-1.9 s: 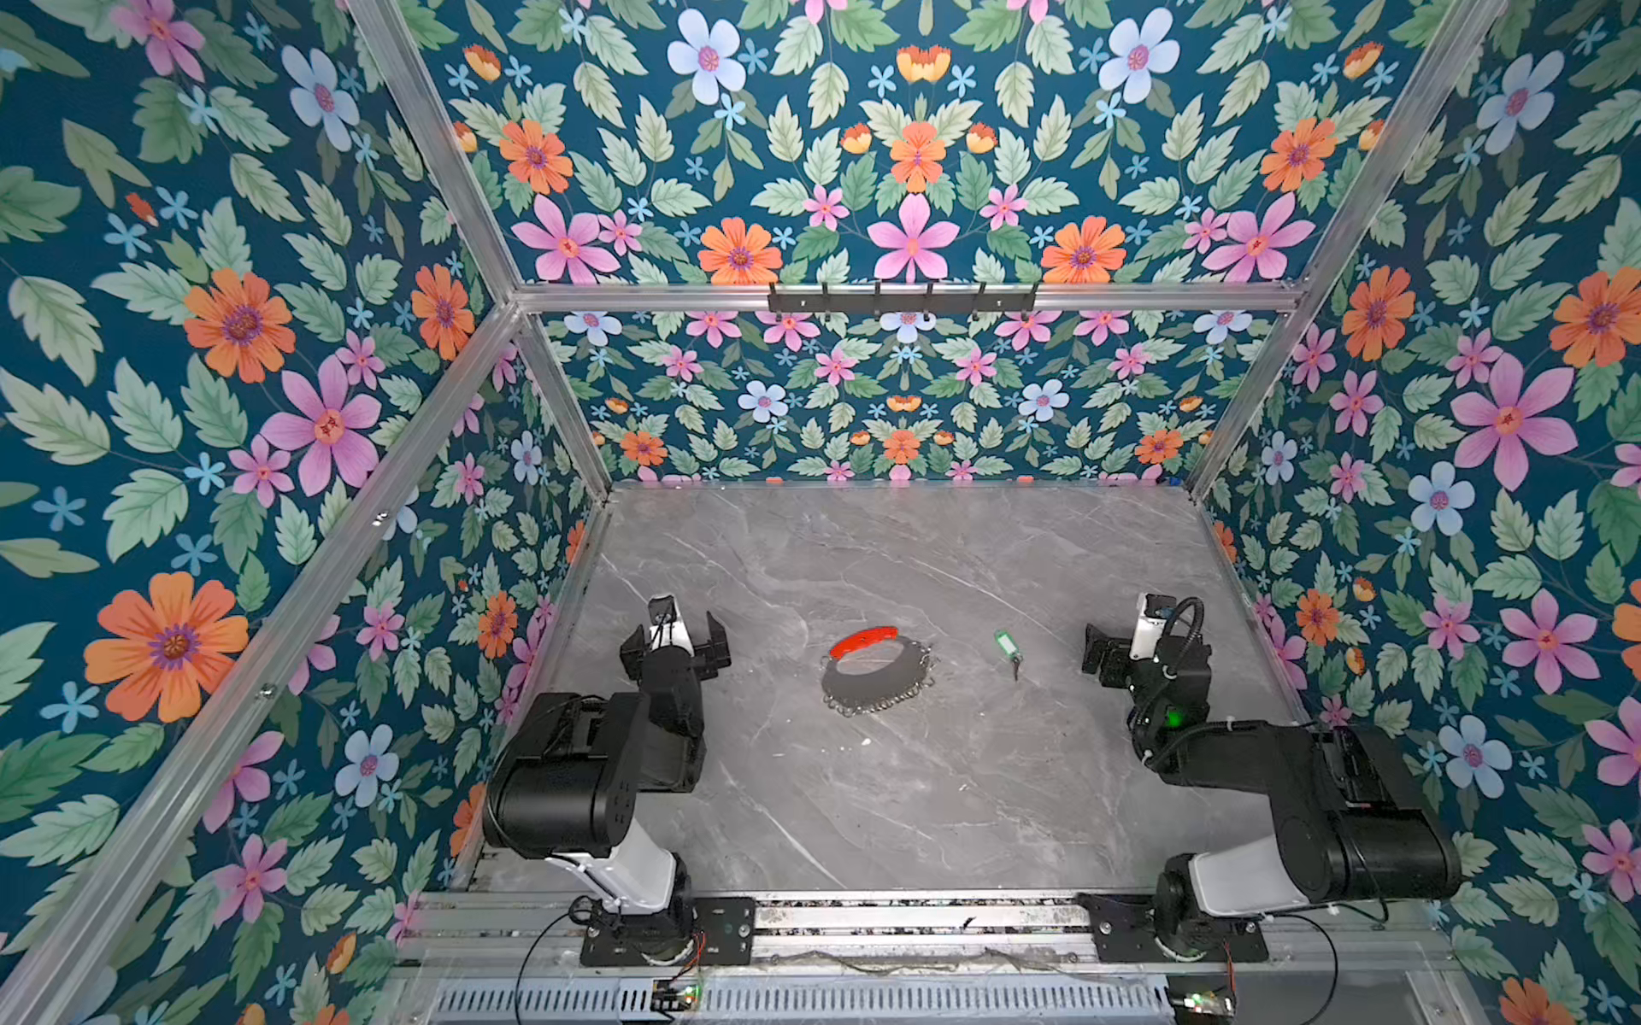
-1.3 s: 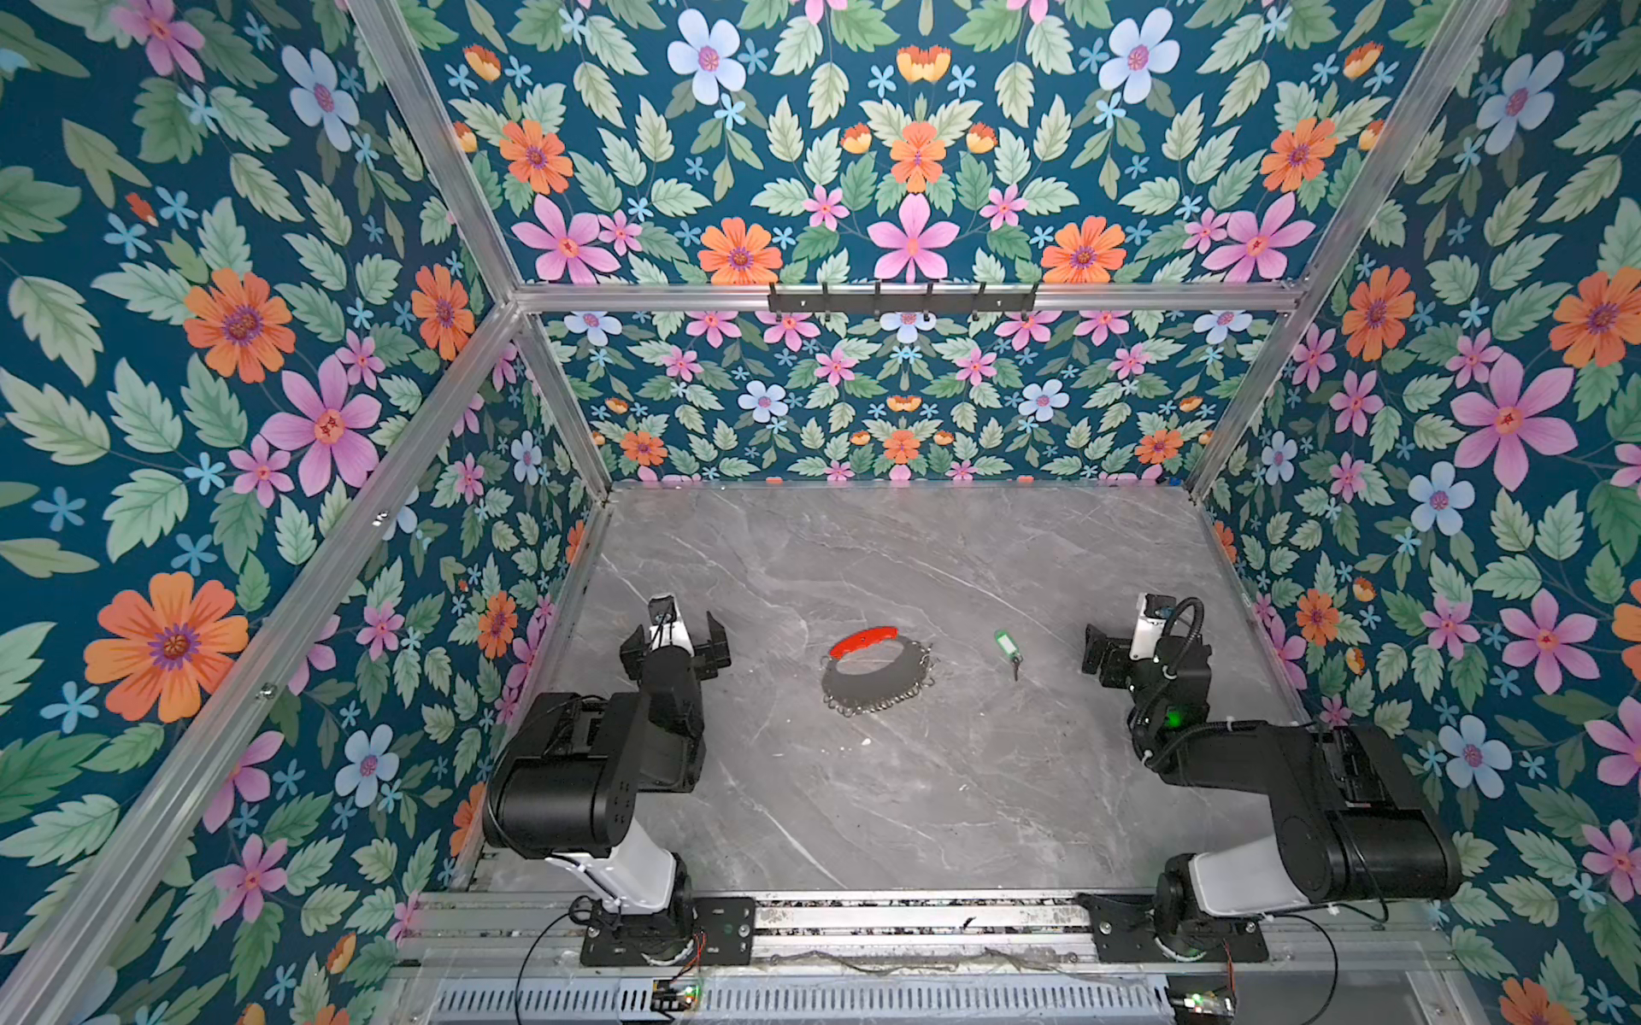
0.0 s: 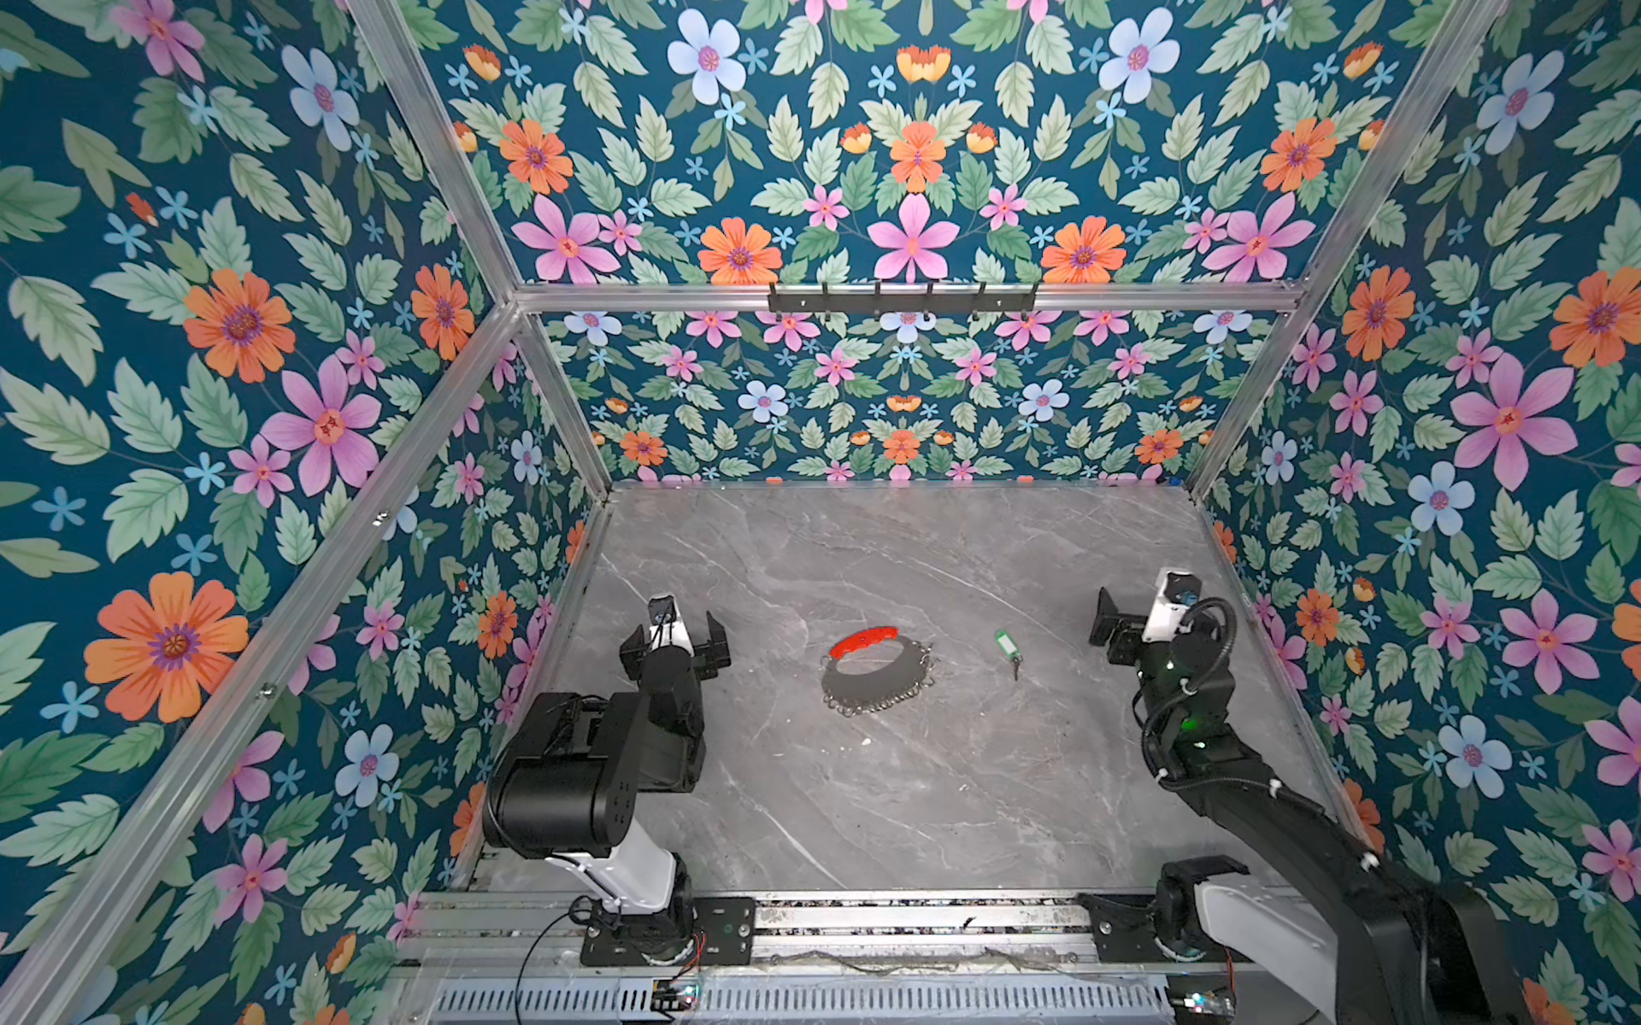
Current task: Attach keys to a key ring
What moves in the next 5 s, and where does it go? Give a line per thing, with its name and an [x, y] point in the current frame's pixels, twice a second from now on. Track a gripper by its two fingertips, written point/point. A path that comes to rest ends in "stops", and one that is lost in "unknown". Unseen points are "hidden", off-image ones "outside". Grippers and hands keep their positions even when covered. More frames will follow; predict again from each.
metal key ring holder with red handle: [874, 669] [874, 669] [874, 669] [874, 669] [874, 669] [874, 669] [877, 669] [877, 666] [910, 625] [927, 607] [938, 589]
robot's left gripper: [642, 629]/[705, 617] [679, 514]/[749, 508] [869, 558]/[895, 580] [911, 619]/[914, 633] [918, 648]/[918, 662] [920, 644]/[920, 657] [923, 644]/[923, 656] [917, 643]/[917, 643] [929, 599]/[929, 600] [948, 589]/[948, 589] [961, 586]/[962, 586]
robot's right gripper: [1102, 593]/[1169, 600] [1095, 642]/[1145, 673] [1073, 645]/[1111, 666] [1071, 645]/[1111, 667] [1068, 645]/[1108, 667] [1067, 645]/[1107, 666] [1067, 644]/[1106, 666] [1067, 642]/[1106, 664] [1073, 631]/[1110, 653] [1009, 607]/[1035, 617] [961, 623]/[984, 627]

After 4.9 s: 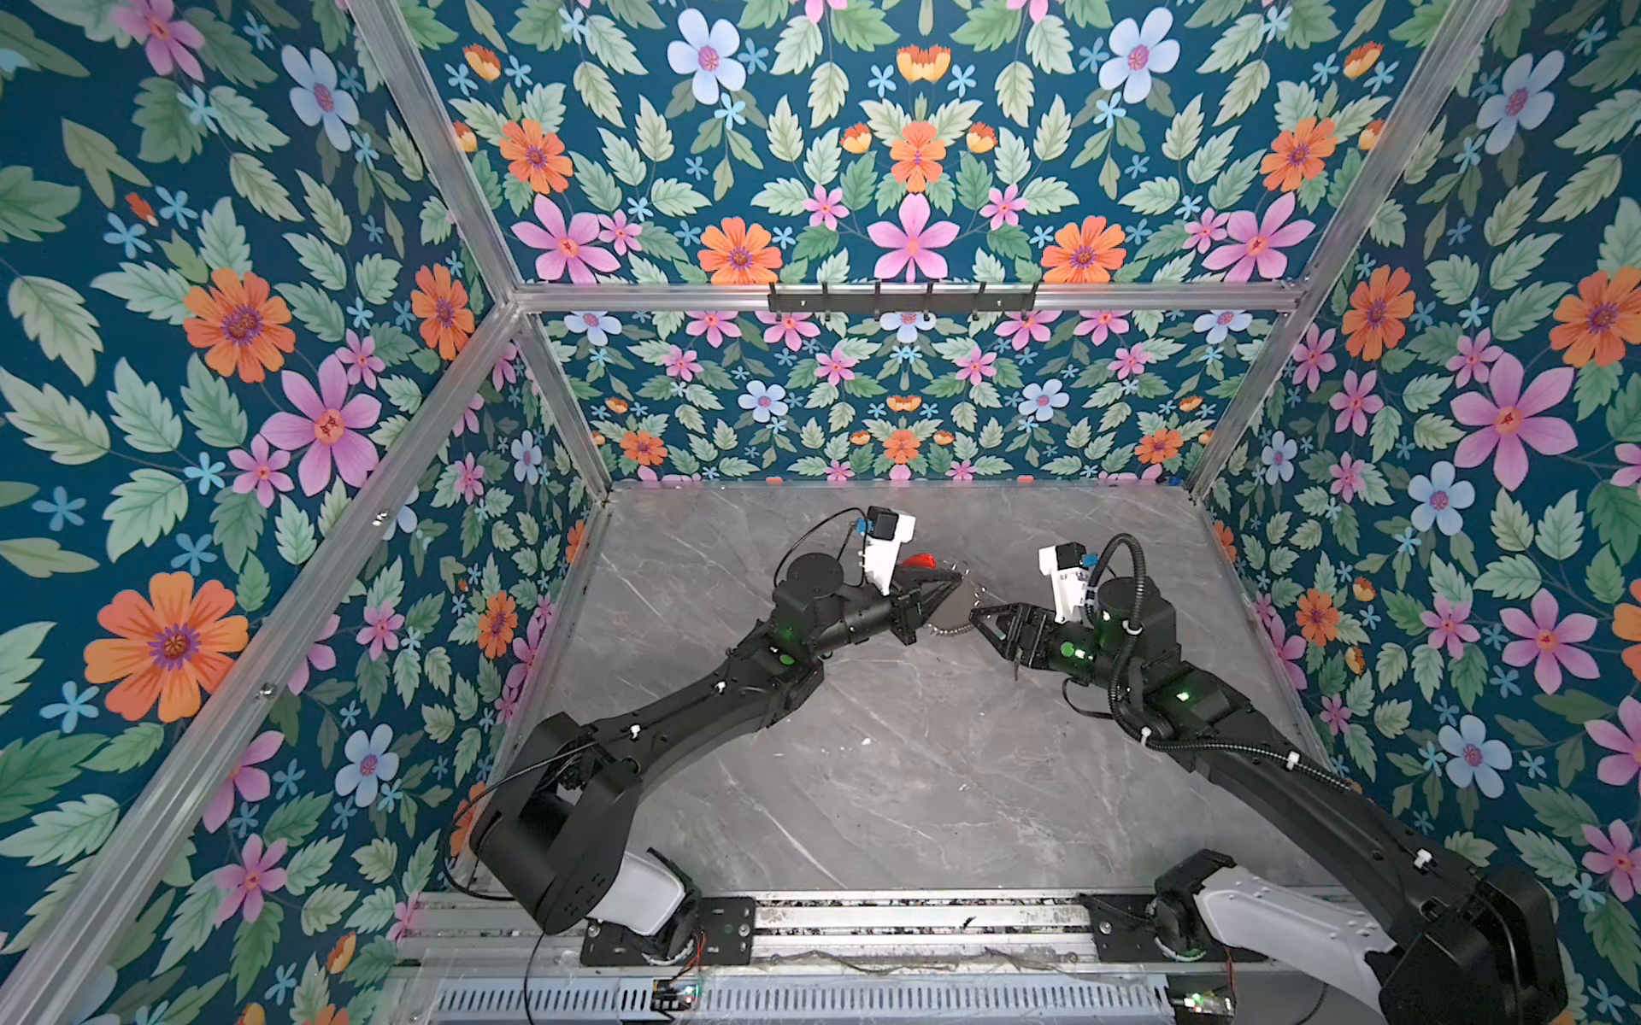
metal key ring holder with red handle: [941, 592] [928, 576] [915, 560] [912, 541] [924, 515] [922, 526] [938, 502] [930, 502] [921, 502] [913, 502] [907, 498]
robot's left gripper: [961, 580]/[961, 580] [948, 590]/[948, 590] [952, 559]/[952, 559] [920, 490]/[920, 490] [923, 489]/[923, 490] [928, 482]/[928, 482] [931, 479]/[931, 479] [929, 481]/[929, 481] [887, 468]/[893, 469] [884, 456]/[893, 457] [895, 445]/[899, 447]
robot's right gripper: [971, 616]/[994, 621] [1002, 632]/[1032, 638] [1023, 563]/[1052, 574] [962, 487]/[975, 499] [950, 490]/[957, 495] [942, 478]/[948, 482] [935, 474]/[938, 476] [931, 476]/[932, 476] [936, 463]/[936, 463] [934, 445]/[934, 446] [928, 445]/[928, 446]

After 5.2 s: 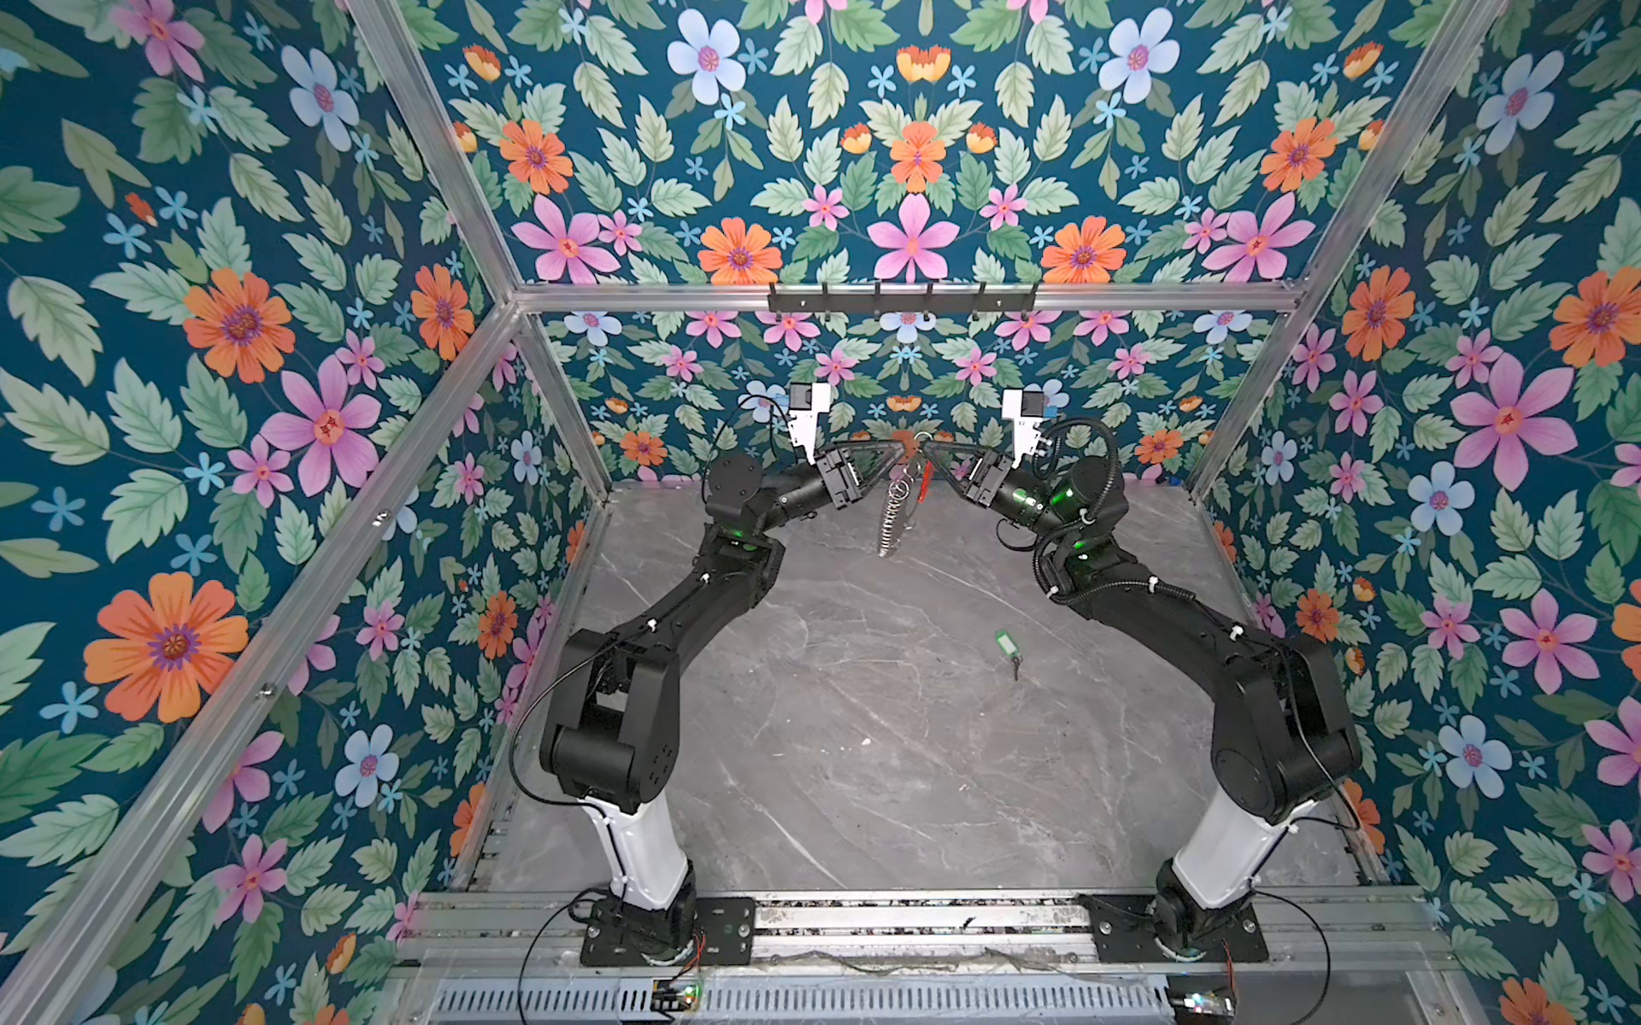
metal key ring holder with red handle: [903, 500] [920, 489] [915, 492] [920, 500] [918, 517] [937, 526] [943, 530] [938, 530] [935, 524] [933, 513] [931, 502]
robot's left gripper: [899, 444]/[903, 446] [915, 440]/[916, 441] [918, 440]/[918, 440] [924, 450]/[924, 450] [927, 471]/[927, 471] [933, 477]/[933, 477] [935, 480]/[935, 480] [934, 479]/[934, 480] [896, 466]/[899, 467] [912, 453]/[914, 455] [917, 450]/[918, 452]
robot's right gripper: [926, 445]/[926, 445] [926, 444]/[926, 444] [924, 442]/[924, 443] [968, 460]/[972, 464] [949, 482]/[954, 481] [942, 481]/[947, 480] [940, 484]/[942, 484] [940, 484]/[941, 484] [945, 465]/[945, 465] [936, 457]/[936, 457] [936, 450]/[936, 450]

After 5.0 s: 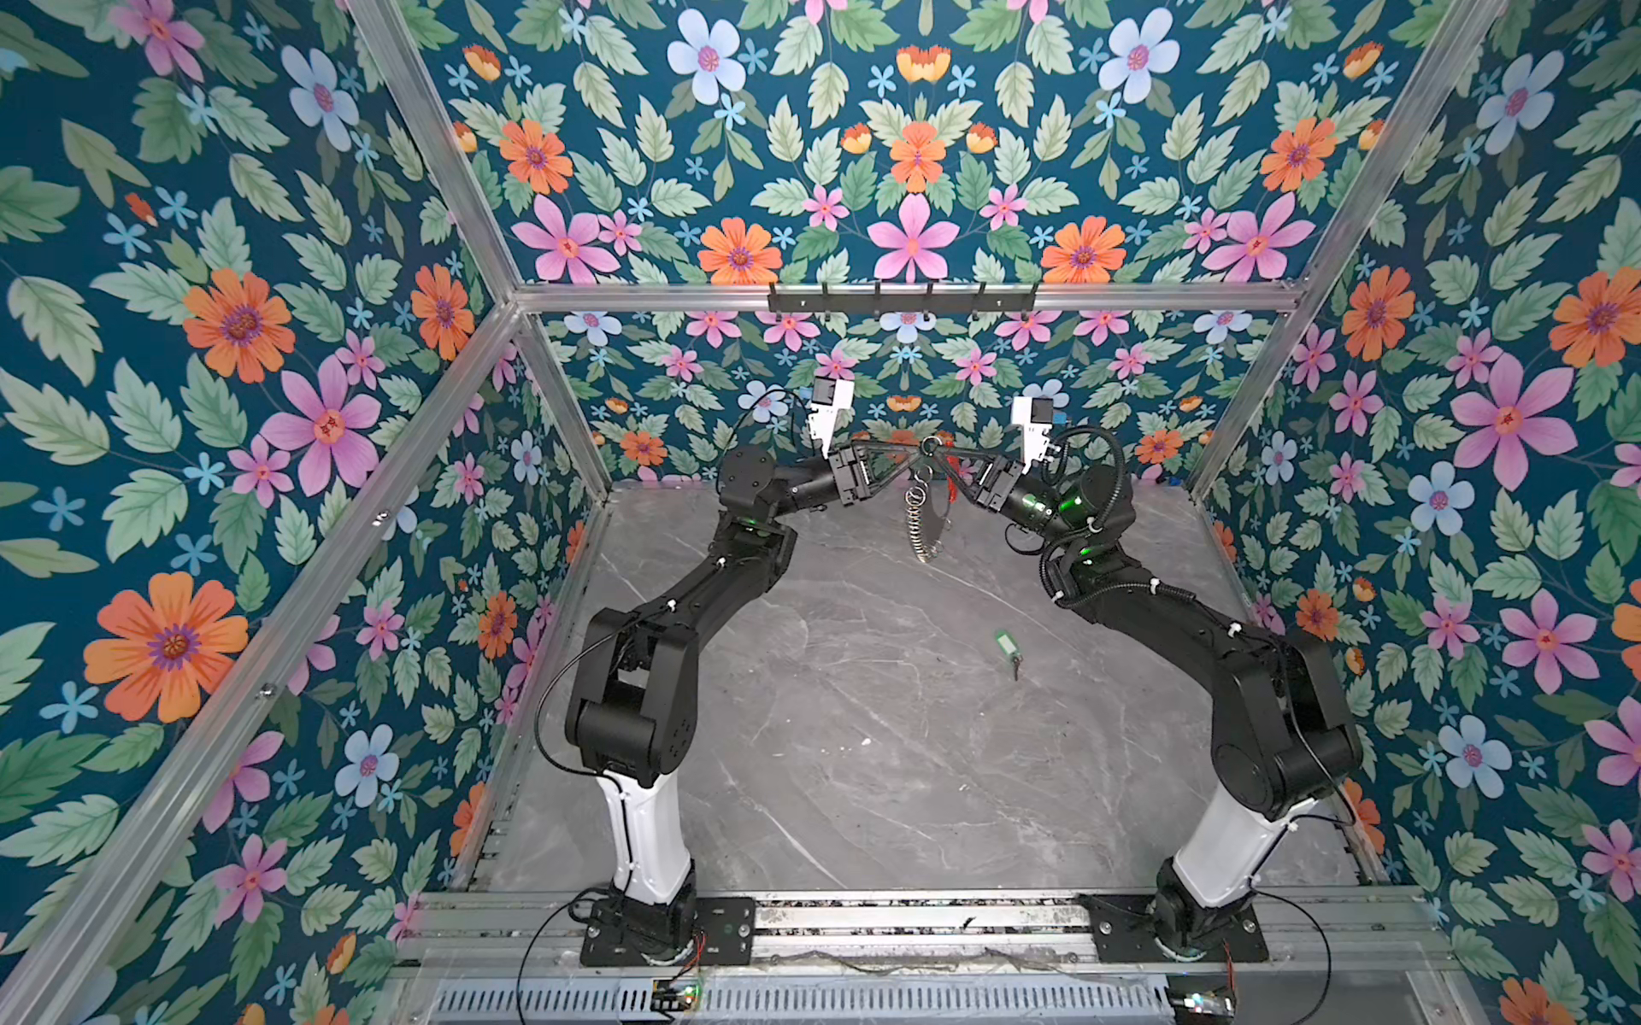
metal key ring holder with red handle: [931, 502] [927, 504] [915, 501] [907, 502] [913, 499] [924, 495] [915, 496] [909, 499] [887, 505] [887, 497] [903, 510]

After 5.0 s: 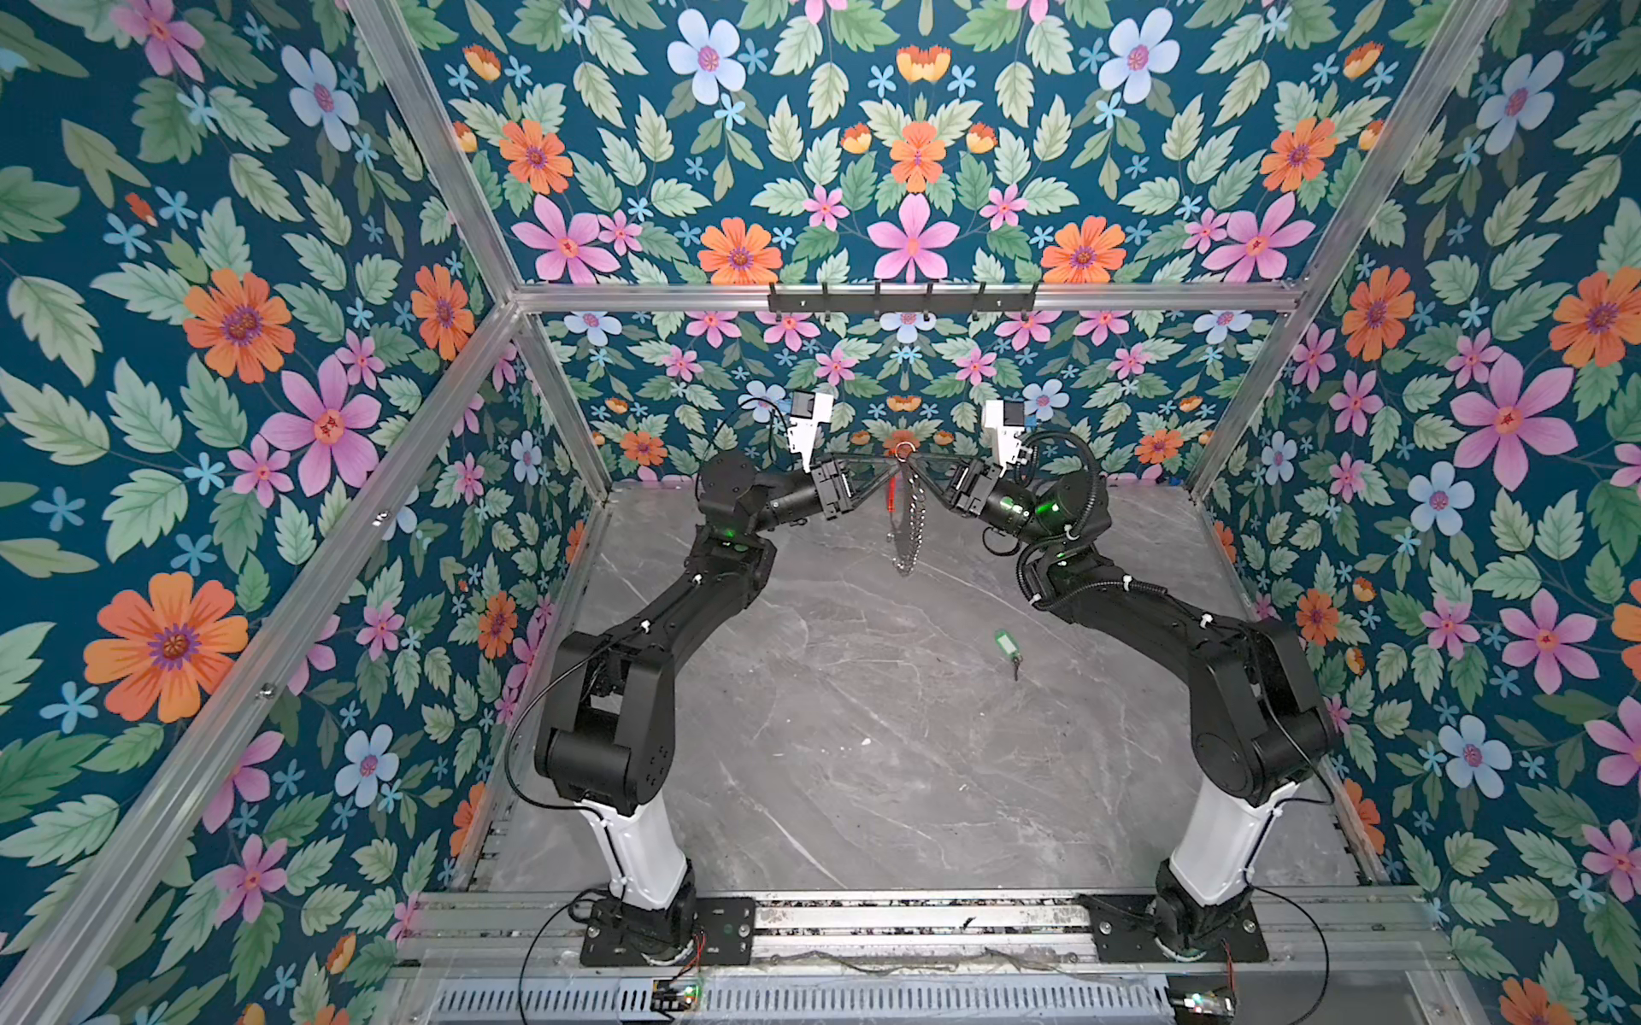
metal key ring holder with red handle: [903, 510] [905, 499] [905, 493] [904, 494] [900, 530] [911, 558] [922, 585] [933, 612] stops
robot's left gripper: [897, 462]/[899, 464] [898, 461]/[899, 463] [898, 458]/[899, 459] [900, 458]/[900, 459] [903, 490]/[903, 490] [919, 519]/[919, 519] [930, 579]/[930, 579] stops
robot's right gripper: [910, 456]/[910, 456] [905, 453]/[905, 454] [904, 454]/[904, 455] [904, 455]/[904, 455] [914, 481]/[915, 483] [995, 536]/[1010, 541] [1020, 651]/[1048, 658] [1014, 658]/[1038, 666] [1009, 657]/[1023, 662] [1009, 655]/[1014, 657] [992, 653]/[1015, 659]

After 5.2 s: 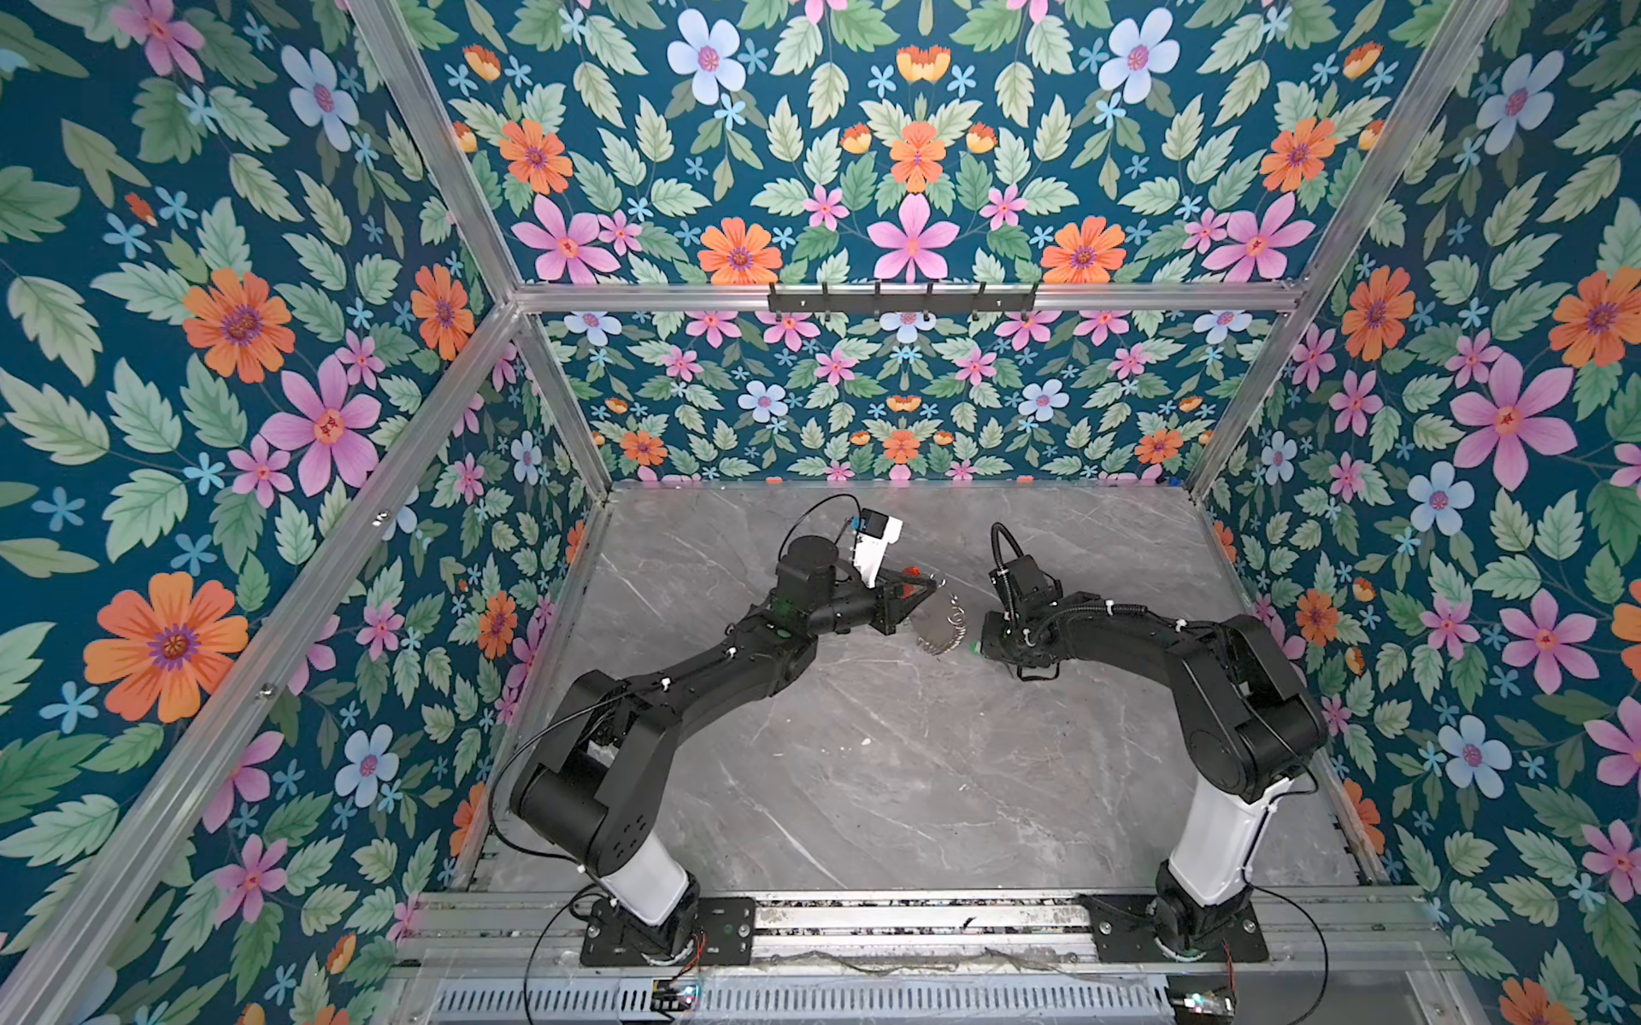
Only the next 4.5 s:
key with green tag: [990, 651] hidden hidden hidden hidden hidden hidden [1023, 620] [974, 607] [963, 606]
robot's right gripper: [991, 657]/[1009, 661] [1013, 669]/[1017, 669] [1016, 662]/[1018, 663] [1006, 684]/[1023, 686] [1008, 680]/[1022, 680] [1012, 678]/[1013, 678] [1012, 665]/[1013, 665] [1021, 610]/[1023, 610] [975, 598]/[976, 598] [970, 595]/[971, 594]

